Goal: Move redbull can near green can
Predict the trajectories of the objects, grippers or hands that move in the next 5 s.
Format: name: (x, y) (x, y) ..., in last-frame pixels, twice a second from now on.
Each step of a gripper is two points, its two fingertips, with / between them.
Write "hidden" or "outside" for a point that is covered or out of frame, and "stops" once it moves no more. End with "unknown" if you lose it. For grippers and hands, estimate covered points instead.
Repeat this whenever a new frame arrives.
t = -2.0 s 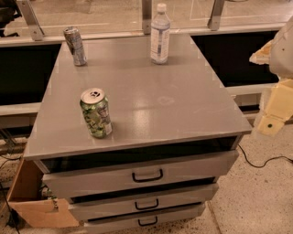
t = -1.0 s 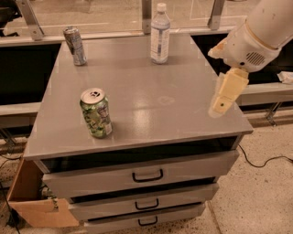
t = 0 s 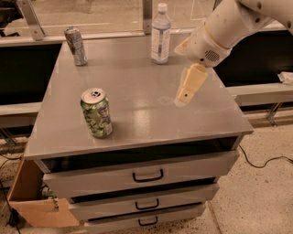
silver and blue Red Bull can: (76, 46) (76, 46) (76, 46) (76, 46) (76, 46) (76, 46) (76, 46) (76, 46) (75, 46) (78, 44) (87, 41)
robot gripper with yellow fingers: (179, 104)/(175, 50) (153, 93)/(153, 43) (126, 81)/(129, 35) (104, 74)/(115, 34) (84, 70)/(100, 35) (67, 65)/(85, 36) (55, 60)/(76, 36) (52, 56)/(70, 37) (58, 49)/(67, 39) (66, 43)/(70, 38) (76, 40)/(79, 34)

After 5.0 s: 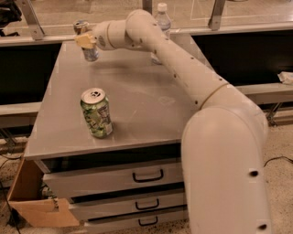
silver and blue Red Bull can: (87, 41) (103, 46) (121, 51) (139, 57) (148, 64) (152, 70) (146, 80) (139, 86) (132, 92) (128, 99) (123, 106)
robot gripper with yellow fingers: (76, 40)/(79, 34) (93, 46)/(95, 37) (111, 53)/(113, 41) (130, 59)/(132, 45) (139, 66)/(141, 51) (144, 73)/(145, 57) (138, 84)/(138, 69) (132, 92)/(129, 76) (125, 99)/(120, 84) (121, 107)/(115, 90) (118, 114)/(110, 97)

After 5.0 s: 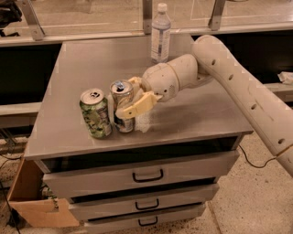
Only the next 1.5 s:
robot gripper with yellow fingers: (118, 114)/(110, 97) (131, 126)/(108, 93) (140, 132)/(111, 83) (160, 120)/(141, 68)

